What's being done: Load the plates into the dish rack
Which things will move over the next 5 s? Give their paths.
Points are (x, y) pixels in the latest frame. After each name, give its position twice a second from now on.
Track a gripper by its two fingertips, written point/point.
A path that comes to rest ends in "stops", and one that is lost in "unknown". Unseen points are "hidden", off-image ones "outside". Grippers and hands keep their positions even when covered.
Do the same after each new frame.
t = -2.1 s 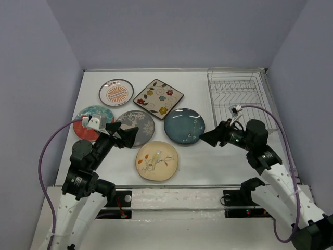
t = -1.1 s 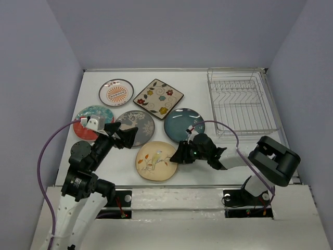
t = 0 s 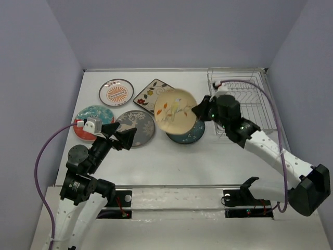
beige bird plate: (176, 111) (226, 69) (223, 76) (216, 79) (216, 80) hidden hidden hidden (213, 82) stops
robot's right gripper: (194, 107)/(194, 107) (239, 68)/(239, 68) (235, 69)/(236, 69) (226, 72)/(226, 72) (225, 72)/(225, 72) (220, 73)/(221, 73) (215, 77)/(219, 77) (207, 81)/(220, 79) (195, 77)/(210, 78) (153, 131)/(162, 132) (148, 132)/(153, 135)

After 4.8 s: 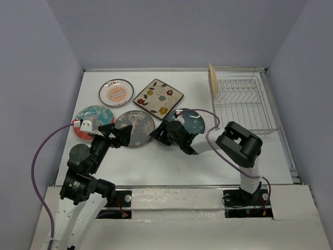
gray deer plate: (135, 129) (134, 128) (144, 124) (208, 69) (232, 54) (227, 69) (223, 81) (224, 85) stops
robot's right gripper: (150, 134)/(157, 137) (148, 133)/(148, 133) (160, 134)/(160, 134) (212, 68)/(212, 68) (251, 51)/(251, 51) (238, 67)/(238, 67) (233, 80)/(233, 80) (231, 77)/(246, 79) (198, 104)/(207, 107) (197, 140)/(202, 146) (192, 134)/(194, 140)

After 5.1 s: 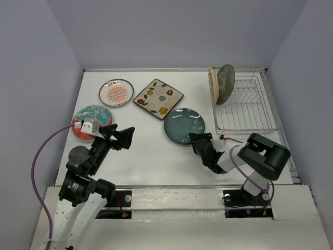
dark teal plate: (184, 126) (179, 131) (195, 84) (227, 52) (238, 64) (242, 74) (238, 81) (235, 84) stops
robot's left gripper: (117, 124)/(133, 127) (117, 124)/(133, 127) (117, 124)/(133, 127) (117, 124)/(134, 127) (117, 124)/(134, 127) (117, 124)/(134, 127) (117, 124)/(134, 127) (117, 124)/(134, 127) (116, 124)/(133, 126) (104, 121)/(121, 120) (97, 122)/(115, 119)
robot's right gripper: (191, 134)/(192, 139) (188, 142)/(188, 142) (189, 111)/(190, 111) (270, 46)/(271, 46) (264, 64)/(265, 64) (252, 77)/(253, 77) (248, 83)/(249, 83) (243, 82)/(254, 84) (234, 68)/(248, 74) (140, 119)/(149, 119) (114, 126)/(120, 128)

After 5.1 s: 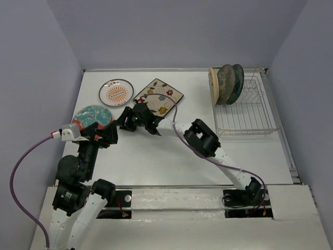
red and turquoise plate: (92, 122) (92, 122) (96, 121) (118, 134) (132, 143) (138, 143) (227, 61) (272, 64) (253, 75) (243, 80) (238, 83)
robot's left gripper: (97, 122)/(114, 119) (94, 122)/(112, 119) (94, 122)/(112, 119) (96, 122)/(113, 119) (96, 122)/(114, 119) (96, 122)/(114, 120) (101, 123)/(118, 122) (104, 124)/(121, 125) (104, 124)/(121, 125) (104, 124)/(121, 124) (112, 121)/(129, 120)
robot's right gripper: (113, 125)/(119, 128) (108, 121)/(111, 125) (112, 123)/(112, 123) (140, 136)/(141, 136) (146, 142)/(150, 143) (154, 138)/(154, 138) (240, 69)/(241, 69) (284, 66)/(285, 66) (266, 72)/(267, 72) (254, 75)/(254, 75) (248, 79)/(251, 78)

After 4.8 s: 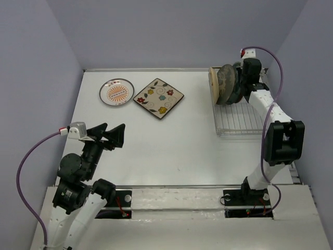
white plate with orange sunburst: (117, 92) (117, 92) (117, 92) (117, 92) (118, 91) (115, 82) (136, 86) (173, 103) (221, 69) (285, 47) (260, 72)
robot's left gripper: (106, 123)/(123, 123) (121, 113)/(137, 110) (117, 108)/(125, 97) (104, 115)/(108, 104) (108, 103)/(109, 101) (95, 100)/(95, 100) (124, 95)/(124, 95) (144, 112)/(144, 112) (134, 115)/(146, 114) (129, 122)/(143, 124) (132, 123)/(146, 127)
robot's right gripper: (249, 77)/(249, 77) (247, 74)/(263, 78) (249, 78)/(265, 87) (224, 104)/(235, 107) (217, 108)/(227, 109) (196, 116)/(206, 116) (174, 110)/(186, 109) (177, 107)/(187, 106) (209, 93)/(209, 93) (296, 48)/(296, 48) (273, 68)/(274, 68)

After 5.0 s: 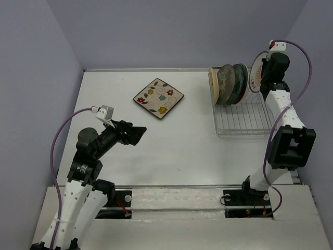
white plate with orange sunburst: (260, 72) (252, 79) (248, 85) (249, 85) stops
square floral plate: (158, 98) (158, 98) (158, 98) (158, 98) (158, 98) (161, 97) (161, 98) (151, 114) (154, 122) (148, 122) (143, 127)
robot's left gripper: (132, 123)/(146, 127) (132, 123)/(146, 127) (133, 123)/(146, 125) (136, 116)/(145, 111) (138, 111)/(145, 103) (145, 105)/(148, 100) (147, 105)/(147, 104) (137, 122)/(137, 121) (136, 126)/(136, 125) (129, 125)/(130, 124) (123, 127)/(125, 125)
robot's right gripper: (273, 68)/(273, 68) (262, 74)/(262, 74) (253, 80)/(268, 80) (260, 76)/(277, 85) (251, 84)/(264, 92) (236, 97)/(247, 100) (220, 102)/(230, 103) (168, 114)/(181, 112) (166, 109)/(177, 108) (159, 119)/(167, 119) (158, 127)/(161, 127)

